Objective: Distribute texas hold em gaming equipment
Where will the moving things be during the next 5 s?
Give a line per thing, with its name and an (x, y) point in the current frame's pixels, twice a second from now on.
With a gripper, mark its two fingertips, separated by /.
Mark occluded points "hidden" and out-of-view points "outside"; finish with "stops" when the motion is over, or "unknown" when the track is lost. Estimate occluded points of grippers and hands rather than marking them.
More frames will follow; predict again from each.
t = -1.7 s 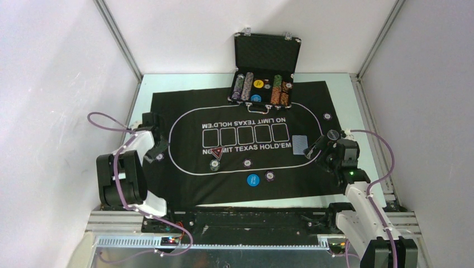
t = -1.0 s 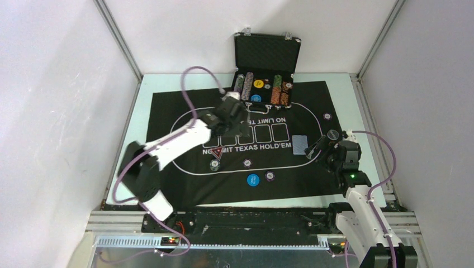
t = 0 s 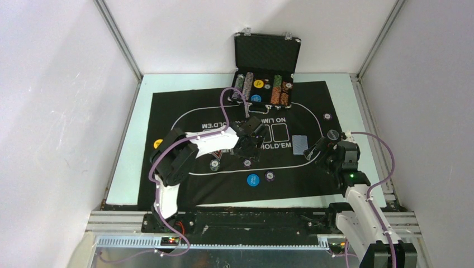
purple poker chip: (247, 163) (247, 163) (247, 163) (247, 162) (246, 162) hidden hidden hidden (159, 154) stops
left gripper: (237, 156)/(259, 160) (236, 157)/(257, 162) (237, 159)/(255, 164) (239, 161)/(253, 165) (241, 161)/(251, 164) (234, 153)/(244, 155) (190, 151)/(200, 148) (158, 155)/(167, 148) (154, 158)/(163, 150) (153, 160)/(164, 151) (150, 159)/(166, 144)

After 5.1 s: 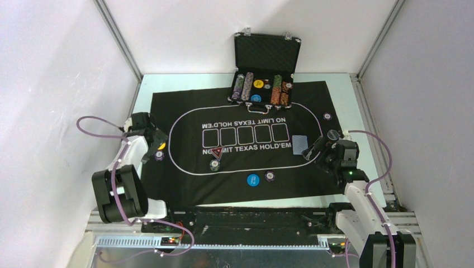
left gripper: (148, 158)/(167, 139) (157, 153)/(175, 136) (166, 147)/(182, 133) stops
right gripper: (302, 153)/(308, 160) (263, 154)/(273, 167) (224, 156)/(238, 173) (200, 157)/(217, 174) (199, 159)/(214, 173) (203, 161)/(215, 171) (207, 161)/(216, 170) (206, 161)/(216, 171) (206, 161)/(216, 171) (245, 146)/(253, 154) (287, 129)/(294, 136)

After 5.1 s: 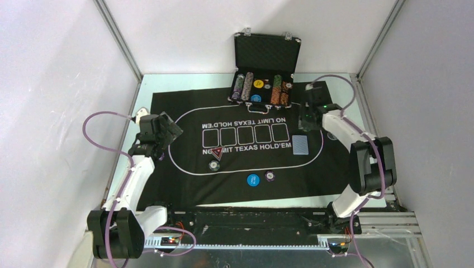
green poker chip: hidden (326, 132) (324, 137) (330, 143) (334, 147) hidden hidden (334, 147) stops
left gripper: (167, 146)/(183, 132) (167, 146)/(182, 132) (167, 146)/(182, 132) (167, 146)/(182, 132) (171, 147)/(187, 134) (182, 152)/(198, 139) (184, 158)/(201, 145) (180, 164)/(197, 152) (177, 166)/(194, 153) stops
right gripper: (300, 124)/(306, 131) (317, 127)/(326, 134) (319, 134)/(329, 141) (324, 139)/(336, 147) (319, 138)/(329, 148) (298, 125)/(300, 142) (258, 132)/(263, 152) (202, 156)/(217, 175) (197, 158)/(212, 175) (201, 161)/(212, 173) (203, 162)/(213, 173)

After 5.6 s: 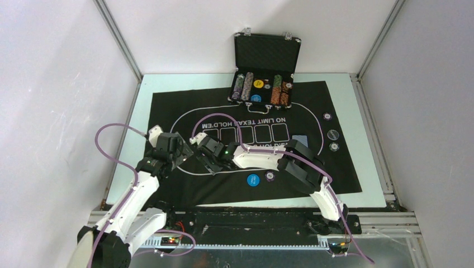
left gripper: (176, 167)/(193, 154) (176, 167)/(193, 154) (176, 166)/(193, 154) (177, 166)/(194, 153) (178, 166)/(195, 153) (181, 166)/(198, 154) (181, 166)/(199, 154) (189, 167)/(208, 156) (199, 168)/(221, 162) (203, 168)/(224, 166) (206, 167)/(222, 167)
right gripper: (205, 164)/(214, 173) (205, 164)/(214, 173) (206, 162)/(215, 171) (216, 160)/(224, 168) (253, 161)/(259, 171) (277, 171)/(280, 181) (276, 169)/(279, 181) (285, 153)/(284, 171) (296, 146)/(294, 162) (296, 150)/(298, 161) (294, 152)/(298, 161)

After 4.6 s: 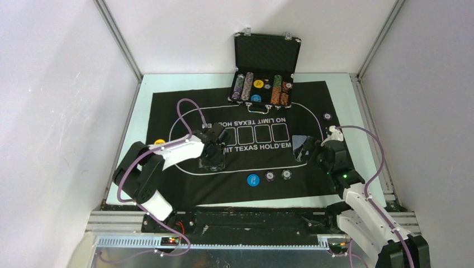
green poker chip: (214, 166) (214, 166) (213, 165) (211, 163) (193, 165) (174, 166) (159, 168) hidden hidden (159, 168) hidden
left gripper: (204, 167)/(224, 167) (207, 167)/(221, 167) (207, 166)/(219, 166) (205, 164)/(217, 163) (188, 167)/(199, 163) (170, 171)/(180, 164) (154, 174)/(165, 163) (165, 168)/(182, 154) (185, 159)/(203, 149) (194, 163)/(216, 160) (201, 164)/(219, 165)

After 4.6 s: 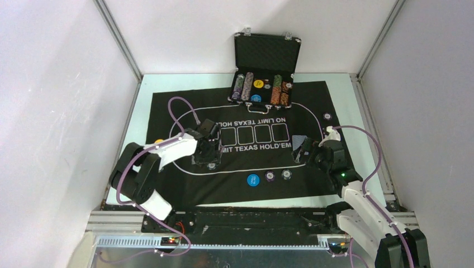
green poker chip: (212, 165) (212, 165) (211, 165) (200, 164) (172, 164) (161, 167) stops
left gripper: (197, 164)/(219, 164) (202, 164)/(218, 165) (205, 164)/(217, 165) (194, 164)/(206, 162) (168, 168)/(178, 161) (156, 170)/(166, 163) (153, 171)/(165, 162) (148, 172)/(166, 154) (159, 161)/(177, 143) (175, 146)/(193, 132) (181, 144)/(198, 131)
right gripper: (293, 153)/(298, 162) (293, 153)/(298, 162) (293, 153)/(298, 162) (293, 153)/(298, 162) (293, 153)/(298, 162) (293, 153)/(298, 162) (293, 153)/(298, 162) (293, 153)/(298, 162) (294, 151)/(299, 160) (294, 147)/(302, 156) (295, 141)/(303, 150)

